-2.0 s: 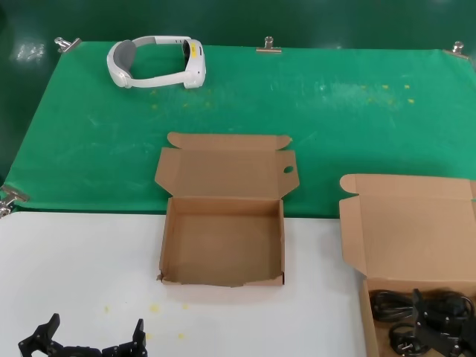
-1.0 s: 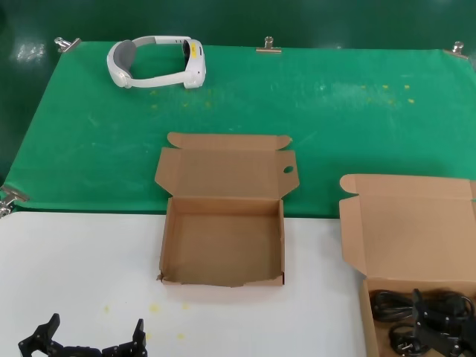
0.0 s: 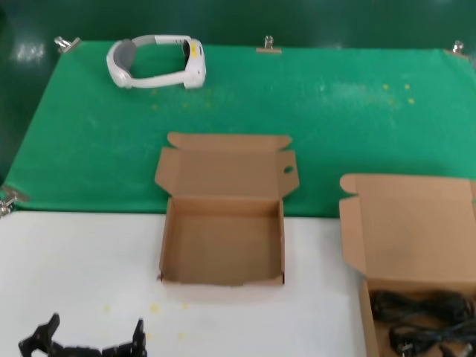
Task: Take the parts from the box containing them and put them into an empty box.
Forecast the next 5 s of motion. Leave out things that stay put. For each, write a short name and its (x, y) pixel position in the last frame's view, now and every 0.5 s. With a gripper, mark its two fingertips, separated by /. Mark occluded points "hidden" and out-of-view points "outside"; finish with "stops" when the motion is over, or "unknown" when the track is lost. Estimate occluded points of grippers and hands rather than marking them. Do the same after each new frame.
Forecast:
bundled black power cable: (437, 337) (437, 337) (436, 337) (434, 335) (434, 336) (434, 335) (433, 332) (432, 326) (431, 320) (429, 314) (429, 314)
bundled black power cable: (422, 306) (422, 306) (421, 306) (420, 305) (420, 307) (420, 306) (419, 303) (418, 299) (416, 295) (415, 291) (415, 291)
large open cardboard box: (425, 278) (425, 278) (425, 278) (424, 278) (425, 278) (425, 278) (424, 276) (422, 272) (420, 269) (419, 265) (419, 265)
robot's right gripper: (446, 345)/outside (461, 335)/outside (441, 343)/(448, 278) (447, 347)/(454, 281) outside/(463, 294) (441, 348)/(449, 283) (439, 345)/(447, 285) (442, 332)/(448, 289) (439, 323)/(443, 301) (438, 312)/(439, 304) (442, 312)/(443, 307)

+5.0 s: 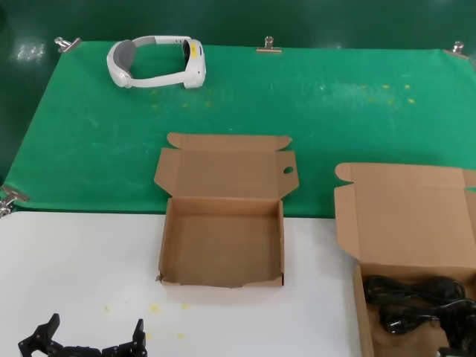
bundled black power cable: (429, 314) (426, 308) (427, 310) (427, 310) (426, 307) (425, 300) (423, 289) (422, 279) (386, 254) (306, 221) (240, 208)
bundled black power cable: (415, 291) (413, 288) (413, 288) (413, 288) (412, 286) (411, 283) (411, 280) stops
large open cardboard box: (419, 265) (416, 263) (416, 262) (416, 262) (416, 260) (417, 258) (417, 256) (417, 254) stops
robot's right gripper: (442, 312)/(443, 307) (435, 305)/(437, 292) (444, 318)/(447, 285) (443, 330)/(448, 276) (430, 320)/(433, 273) (423, 312)/(425, 285) (425, 306)/(427, 293) (428, 294)/(429, 283) (399, 260)/(402, 249) (303, 223)/(305, 212) (234, 213)/(234, 203)

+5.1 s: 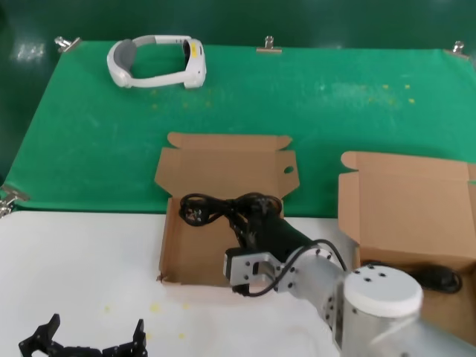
bundled black power cable: (231, 208) (222, 224) stops
robot's right gripper: (230, 213)/(230, 203) (231, 216)/(232, 200) (274, 205)/(279, 175) (344, 224)/(360, 171) (329, 235)/(359, 174) (314, 241)/(365, 185) (322, 246)/(387, 202) (350, 258)/(426, 229) (395, 283)/outside (413, 294)/outside (413, 294)/outside

